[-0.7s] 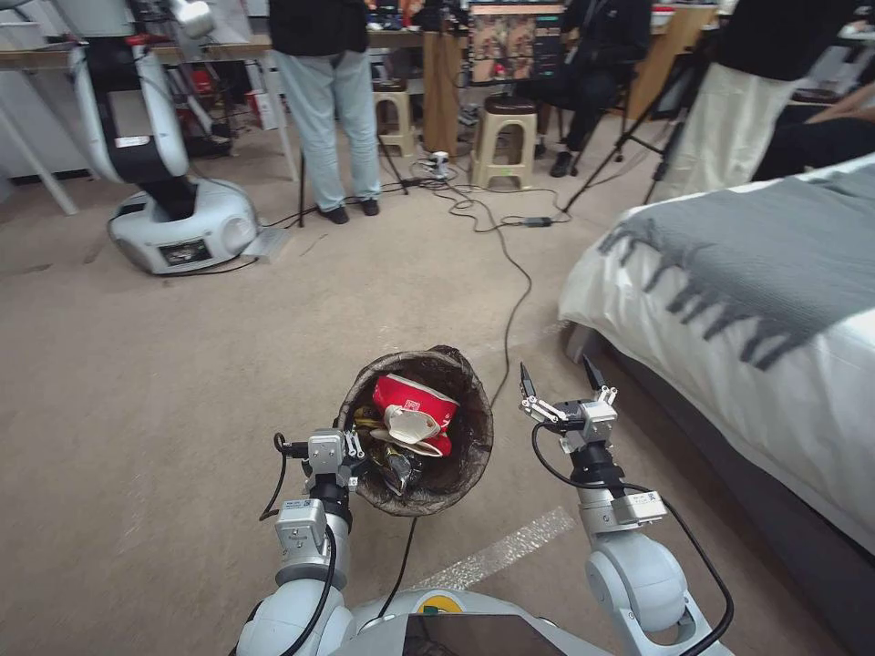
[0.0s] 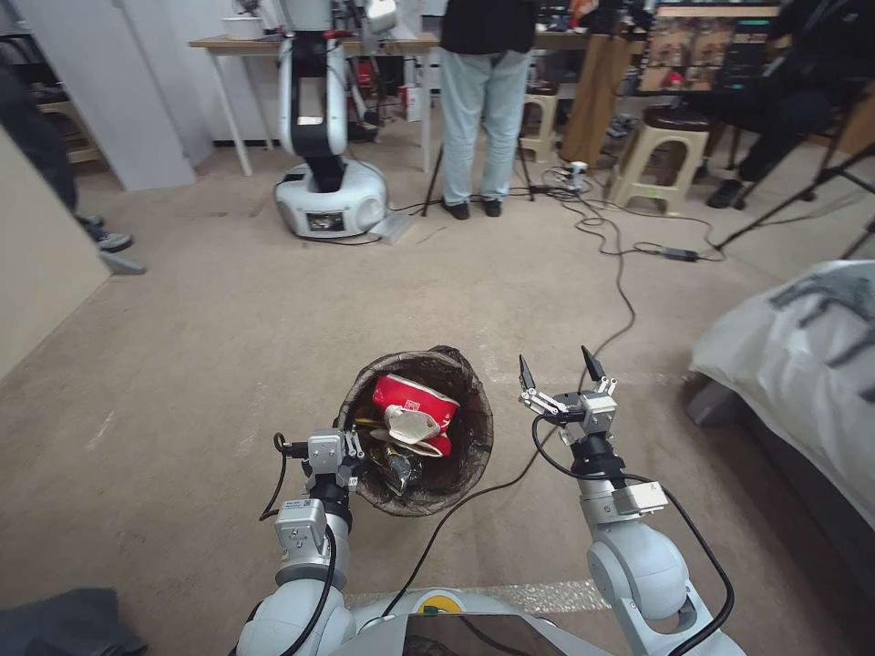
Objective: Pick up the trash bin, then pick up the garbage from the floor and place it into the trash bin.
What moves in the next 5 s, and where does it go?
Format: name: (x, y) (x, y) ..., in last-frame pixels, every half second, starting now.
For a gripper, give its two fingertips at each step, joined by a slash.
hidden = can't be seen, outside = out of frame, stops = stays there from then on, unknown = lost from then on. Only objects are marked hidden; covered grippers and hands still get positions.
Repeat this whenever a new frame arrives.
trash bin with black liner: (414, 430) (414, 430) (414, 430) (414, 430) (405, 433) (379, 440) (386, 452) (397, 476) (400, 484) (399, 486) (393, 485)
robot's left gripper: (352, 408)/(352, 408) (352, 408)/(352, 408) (352, 408)/(352, 408) (352, 408)/(352, 408) (352, 408)/(352, 408) (319, 426)/(319, 426) (316, 423)/(316, 423) (331, 450)/(331, 450) (349, 478)/(360, 475) (339, 471)/(378, 462) (320, 442)/(374, 435)
robot's right gripper: (583, 349)/(524, 357) (582, 349)/(523, 357) (582, 349)/(523, 358) (578, 351)/(519, 361) (578, 352)/(519, 361) (577, 352)/(519, 361) (577, 350)/(519, 360) (577, 350)/(518, 360) (572, 354)/(514, 364) stops

